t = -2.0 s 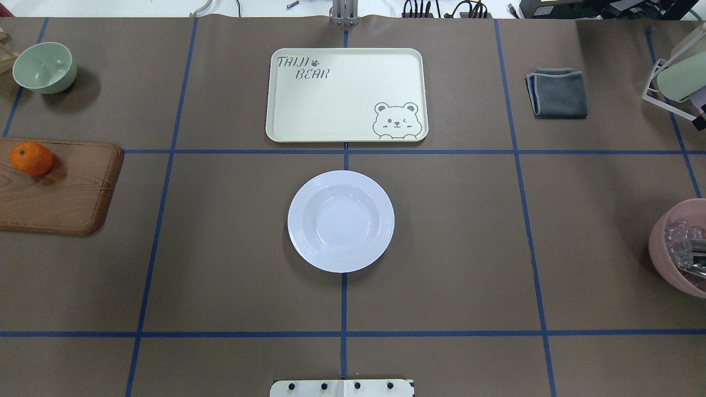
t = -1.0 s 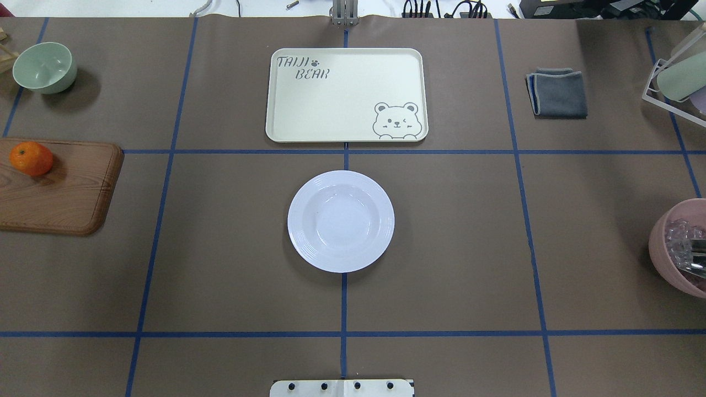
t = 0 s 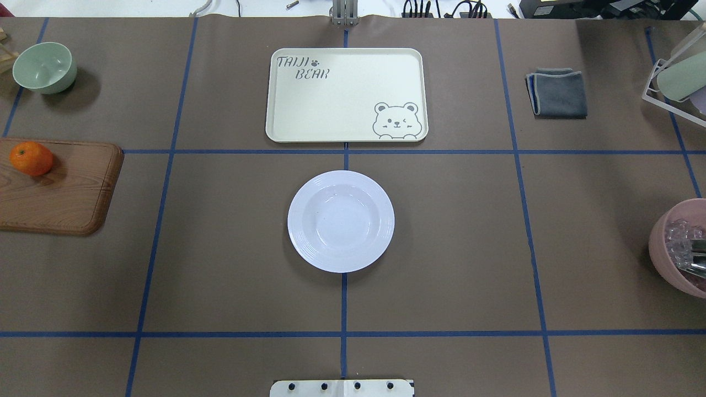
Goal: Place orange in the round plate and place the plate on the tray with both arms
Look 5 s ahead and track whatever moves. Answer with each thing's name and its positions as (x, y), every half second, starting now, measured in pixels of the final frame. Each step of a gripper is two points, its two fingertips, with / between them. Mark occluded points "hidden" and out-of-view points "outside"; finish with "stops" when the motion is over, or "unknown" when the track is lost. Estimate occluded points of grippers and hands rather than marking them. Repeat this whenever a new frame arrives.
orange: (32, 159) (32, 159) (32, 159) (32, 159) (32, 159) (32, 159) (32, 159) (39, 156) (64, 145) (131, 145) (233, 166)
robot's left gripper: outside outside outside/(24, 146) (5, 138)/(39, 153) (15, 144)/(47, 158) (17, 147)/(49, 160) (21, 151)/(52, 163) (24, 153)/(51, 163) (46, 148)/(72, 154) (117, 141)/(145, 142) (226, 166)/(257, 163)

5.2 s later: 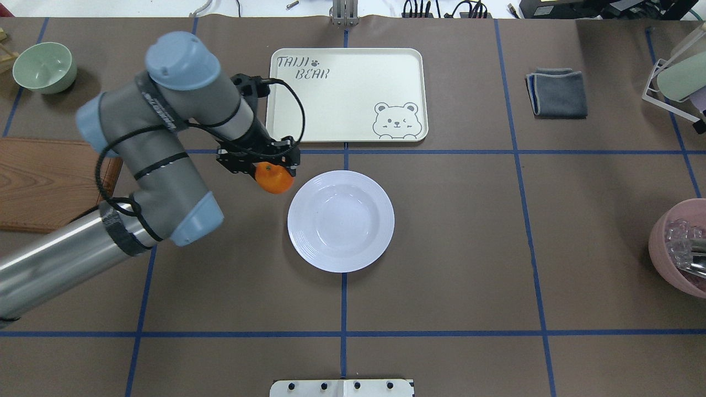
orange: (274, 175) (327, 207) (338, 221) (341, 222) stops
robot's left gripper: (258, 175)/(290, 172) (315, 206)/(347, 204) (322, 219)/(354, 216) (323, 220)/(355, 217) (318, 216)/(358, 213) (290, 197)/(331, 194) (224, 180)/(264, 179) (203, 175)/(243, 174) (201, 174)/(241, 173) (199, 172)/(239, 170) (198, 169)/(238, 168)
robot's right gripper: (699, 130)/outside (696, 132)/outside (694, 133)/outside (690, 132)/outside (661, 134)/(701, 124) (582, 147)/(619, 144) (479, 168)/(513, 175) (432, 187)/(462, 197) (410, 187)/(436, 202) (394, 198)/(416, 216) (384, 213)/(405, 229)

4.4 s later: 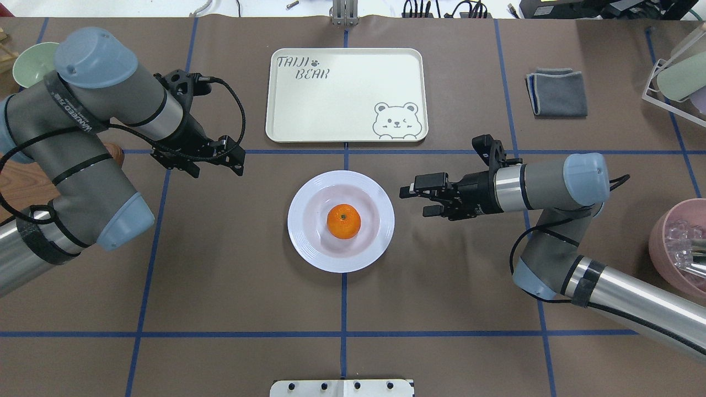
orange: (344, 222) (344, 222) (344, 222) (344, 222) (336, 218) (327, 215) (319, 206) (321, 172) (331, 125) (331, 91) (339, 86)
white round plate: (341, 221) (341, 221) (341, 221) (341, 221) (334, 218) (326, 215) (321, 207) (328, 178) (341, 135) (340, 102) (345, 96)
robot's left gripper: (200, 173)/(240, 171) (198, 170)/(238, 168) (197, 168)/(237, 166) (195, 166)/(236, 164) (194, 165)/(235, 163) (194, 164)/(234, 162) (193, 164)/(234, 162) (194, 164)/(234, 162) (190, 162)/(231, 159) (182, 163)/(223, 161) (179, 164)/(220, 162)
robot's right gripper: (400, 194)/(422, 211) (385, 209)/(406, 226) (375, 217)/(397, 233) (365, 221)/(385, 237) (360, 224)/(372, 234) (360, 227)/(362, 228) (355, 216)/(356, 217) (357, 195)/(358, 197) (370, 156)/(370, 158) (358, 125)/(358, 127) (357, 117)/(357, 119)

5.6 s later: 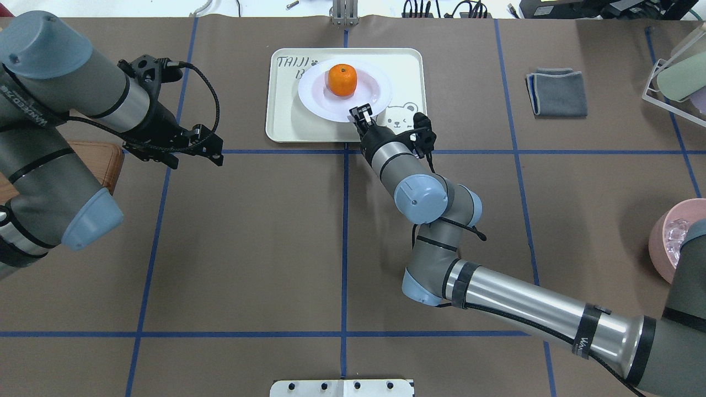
robot's left gripper: (179, 164)/(220, 161) (179, 164)/(220, 162) (179, 165)/(220, 163) (175, 162)/(216, 160) (127, 145)/(167, 149) (32, 118)/(72, 132) outside outside outside outside outside
robot's right gripper: (354, 111)/(356, 117) (357, 109)/(366, 139) (371, 132)/(383, 162) (439, 127)/(460, 153) (546, 105)/(575, 119) (625, 110)/(658, 107) (705, 108)/outside outside outside stops

